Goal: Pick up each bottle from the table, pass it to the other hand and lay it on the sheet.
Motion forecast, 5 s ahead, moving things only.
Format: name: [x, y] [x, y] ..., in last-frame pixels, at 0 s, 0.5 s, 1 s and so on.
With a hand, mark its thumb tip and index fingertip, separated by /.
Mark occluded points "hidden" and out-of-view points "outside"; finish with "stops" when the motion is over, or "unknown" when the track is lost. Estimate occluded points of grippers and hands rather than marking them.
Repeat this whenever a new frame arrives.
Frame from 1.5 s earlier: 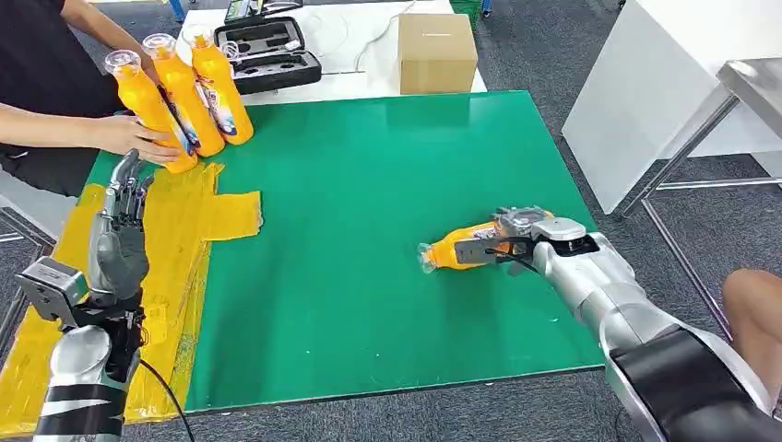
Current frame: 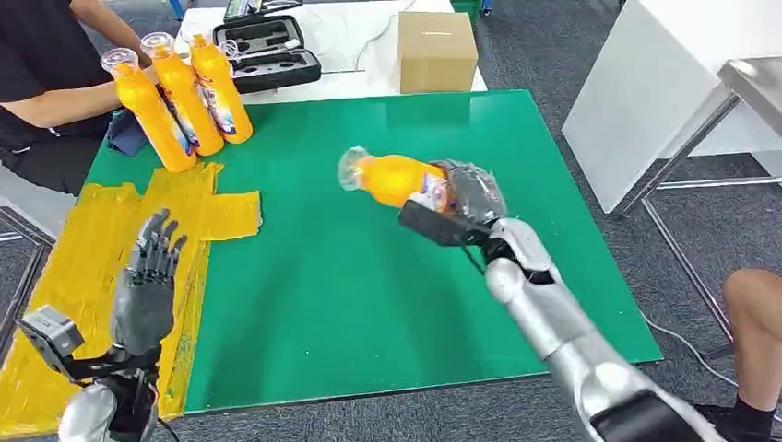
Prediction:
orange juice bottle: [409, 184] [352, 208] [311, 224] [273, 248] [226, 296] [219, 301] [217, 296] [215, 291] [212, 286] [203, 280] [195, 274]
left robot hand: [126, 274]/[165, 211] [239, 328]/[227, 217] [283, 331]/[234, 229] [280, 324]/[225, 231] [264, 331]/[239, 202] [261, 333]/[241, 208] [260, 321]/[239, 222] [258, 309]/[237, 236] [254, 298]/[234, 246] [242, 295]/[231, 243] [230, 291]/[229, 240]
right robot hand: [422, 209]/[433, 165] [380, 240]/[373, 181] [344, 254]/[332, 197] [311, 274]/[298, 219] [281, 322]/[254, 256] [276, 327]/[250, 259] [281, 323]/[260, 251] [287, 320]/[270, 243] [292, 316]/[280, 236] [296, 307]/[288, 231] [299, 298]/[296, 225]
human hand on the left: outside outside [117, 81]/[132, 85] [104, 123]/[108, 131] [95, 143]/[103, 147] stops

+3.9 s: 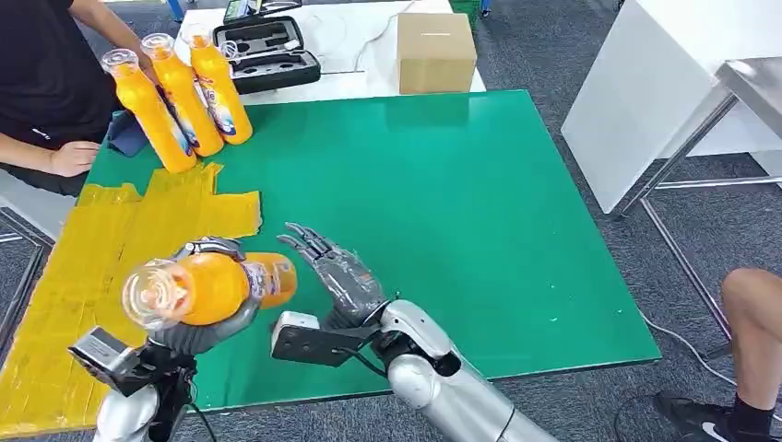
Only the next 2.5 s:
orange juice bottle: [214, 287] [205, 281] [196, 276] [197, 261] [198, 262] [195, 269]
left robot hand: [257, 299]/[235, 247] [244, 296]/[232, 244] [232, 292]/[229, 241] [220, 289]/[225, 231] [216, 296]/[193, 230] [144, 272]/[81, 201]
right robot hand: [291, 317]/[279, 237] [295, 309]/[286, 232] [299, 300]/[294, 226] [302, 293]/[299, 222] [312, 296]/[313, 222] [349, 302]/[356, 210]
human hand on the left: [93, 144]/[101, 147] [94, 145]/[103, 147] [95, 145]/[104, 148] [96, 145]/[105, 149] [94, 154]/[94, 170] [155, 228]/[132, 263]

